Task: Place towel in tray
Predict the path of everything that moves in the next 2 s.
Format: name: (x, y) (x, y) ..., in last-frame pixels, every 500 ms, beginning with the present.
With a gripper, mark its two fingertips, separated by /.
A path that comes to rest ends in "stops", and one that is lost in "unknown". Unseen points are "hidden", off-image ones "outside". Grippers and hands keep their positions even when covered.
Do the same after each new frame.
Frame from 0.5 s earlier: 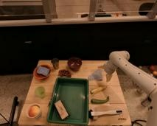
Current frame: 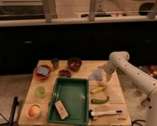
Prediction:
robot's right gripper: (107, 82)/(99, 70) (106, 82)/(97, 70) (105, 82)/(96, 70) (104, 83)/(94, 72) (101, 81)/(96, 76)

